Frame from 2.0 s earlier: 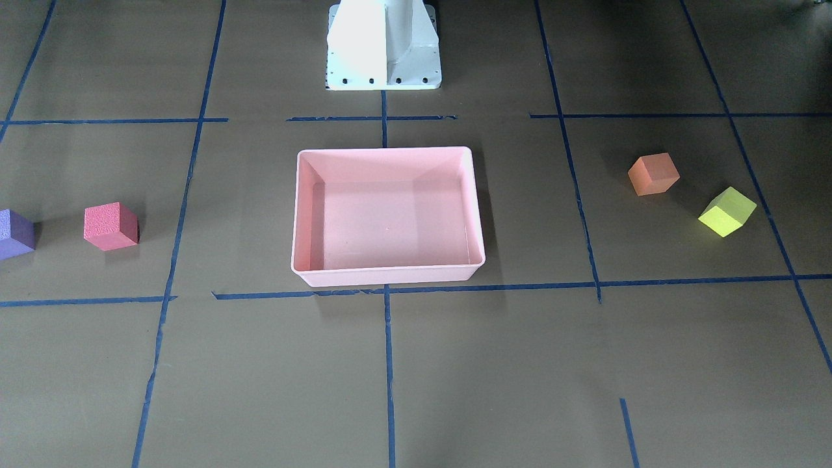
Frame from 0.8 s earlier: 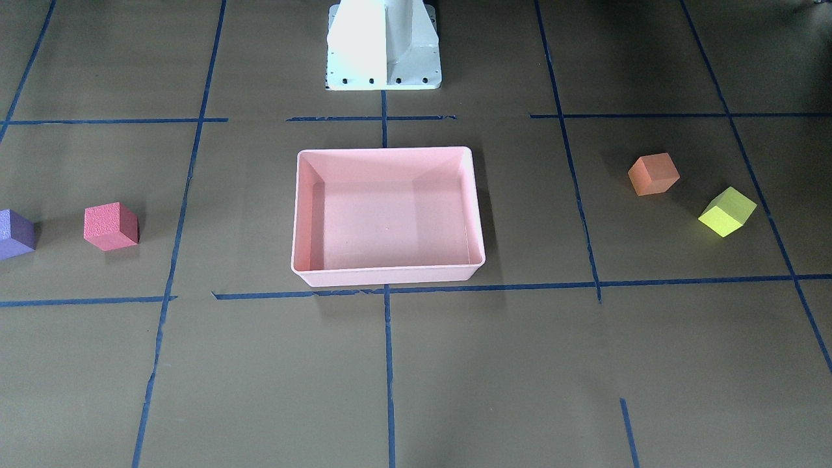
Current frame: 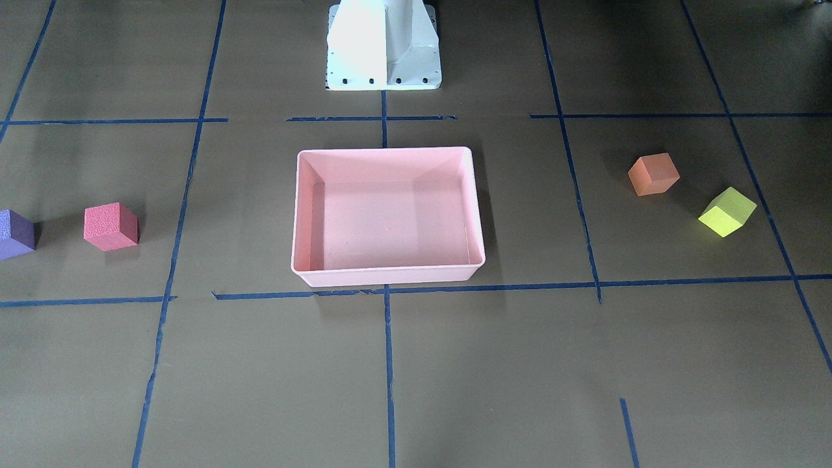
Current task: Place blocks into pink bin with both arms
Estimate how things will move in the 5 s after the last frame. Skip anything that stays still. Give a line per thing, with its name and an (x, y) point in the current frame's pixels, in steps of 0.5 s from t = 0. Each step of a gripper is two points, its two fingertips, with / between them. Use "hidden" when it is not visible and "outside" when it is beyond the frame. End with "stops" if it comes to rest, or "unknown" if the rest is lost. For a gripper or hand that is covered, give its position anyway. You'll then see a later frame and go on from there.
purple block: (12, 234) (12, 234) (12, 234) (12, 234) (17, 228) (23, 222) (110, 196) (244, 158) (314, 177) (343, 191) (348, 198)
robot's left gripper: outside outside outside outside outside outside outside outside outside/(831, 128) outside/(810, 145) (760, 176)/(720, 171)
robot's right gripper: outside (7, 203)/outside (12, 210)/outside (24, 216)/outside (30, 225)/outside (37, 226)/(4, 235) (91, 165)/(52, 172) (267, 153)/(233, 155) (355, 181)/(326, 181) (366, 180)/(322, 180) (335, 144)/(286, 144)

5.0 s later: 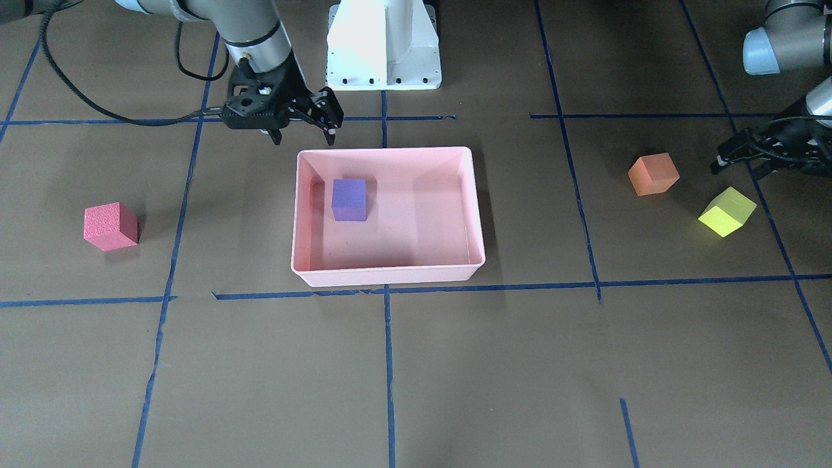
orange block: (653, 174) (653, 174) (653, 174) (611, 170) (546, 163) (481, 156) (443, 169) (420, 193) (409, 206) stops
robot's left gripper: (753, 177)/(714, 171) (701, 180)/(665, 182) (677, 174)/(643, 180) (664, 175)/(632, 180) (622, 175)/(599, 177) (505, 160)/(483, 159) (436, 174)/(412, 174) (428, 191)/(402, 192) (430, 186)/(391, 186) (430, 185)/(390, 185) (424, 176)/(385, 174)
robot's right gripper: (330, 142)/(281, 142) (279, 129)/(229, 129) (273, 129)/(223, 129) (270, 131)/(220, 130) (221, 148)/(169, 147) (168, 169)/(112, 169) (149, 191)/(91, 190) (147, 216)/(92, 217) (132, 218)/(77, 225) (128, 227)/(76, 236) (128, 227)/(80, 235)

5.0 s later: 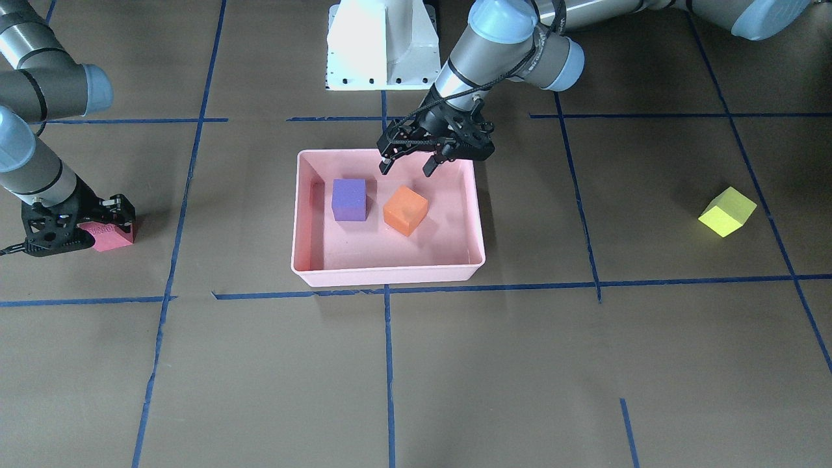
pinkish-red block: (108, 229) (124, 220) (199, 192) (270, 193) (323, 216) (358, 234) (352, 240) (346, 246) stops
robot's left gripper: (423, 174)/(384, 172) (410, 144)/(369, 133) (412, 125)/(370, 110) (434, 120)/(395, 105) (465, 105)/(429, 91) (488, 113)/(453, 102) (582, 140)/(542, 132) (723, 186)/(673, 172) (803, 226)/(753, 205) (785, 224)/(740, 202) (760, 225)/(719, 201)
robot's right gripper: (128, 227)/(82, 235) (136, 223)/(104, 229) (214, 192)/(183, 198) (315, 175)/(285, 177) (363, 222)/(333, 219) (377, 221)/(331, 216) (311, 194)/(266, 191) (201, 163)/(154, 163) (131, 150)/(81, 154) stops

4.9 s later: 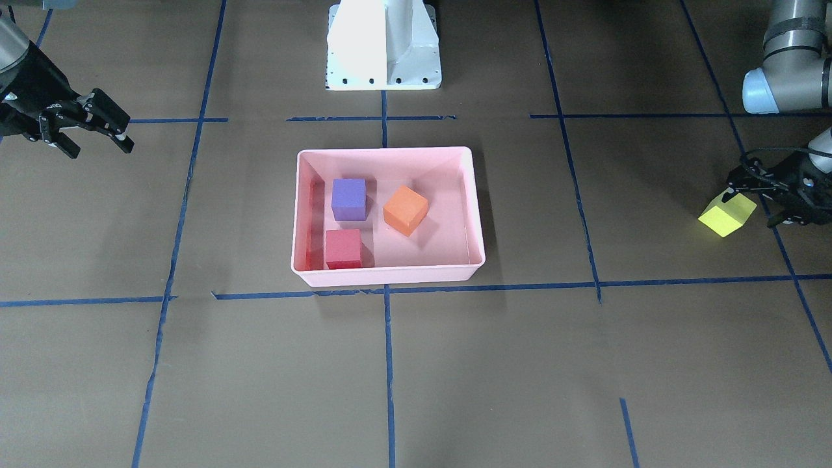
yellow block: (727, 211) (727, 211) (728, 213) (707, 211) (594, 190) (491, 174) (441, 174) (444, 189) stops
robot's left gripper: (766, 224)/(724, 200) (752, 228)/(713, 204) (744, 228)/(708, 204) (721, 223)/(698, 210) (613, 201)/(590, 190) (471, 175)/(447, 169) (448, 170)/(424, 166) (463, 160)/(425, 151) (537, 162)/(500, 151) (678, 176)/(635, 163) (828, 175)/(776, 162)
robot's right gripper: (129, 149)/(79, 154) (130, 148)/(80, 153) (131, 148)/(81, 153) (131, 149)/(80, 154) (129, 152)/(78, 157) (126, 154)/(75, 158) (123, 155)/(73, 159) (109, 159)/(58, 161) (65, 168)/(13, 168) (8, 170)/outside outside

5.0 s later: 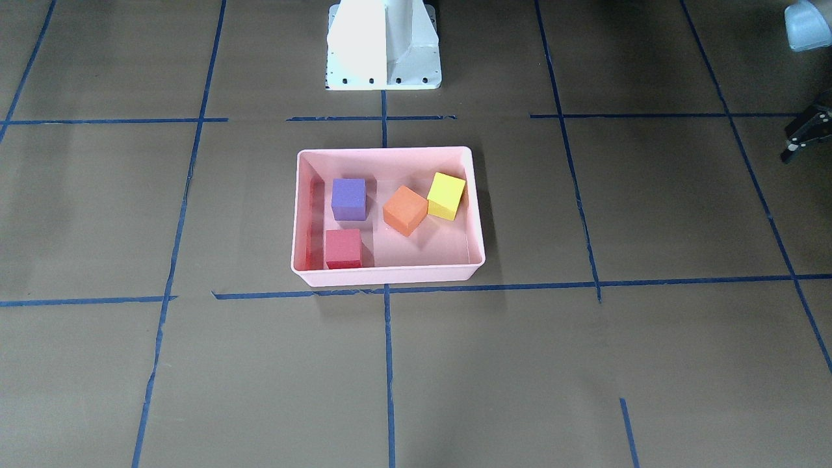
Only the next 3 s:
robot's left gripper: outside/(784, 161) outside outside outside stops

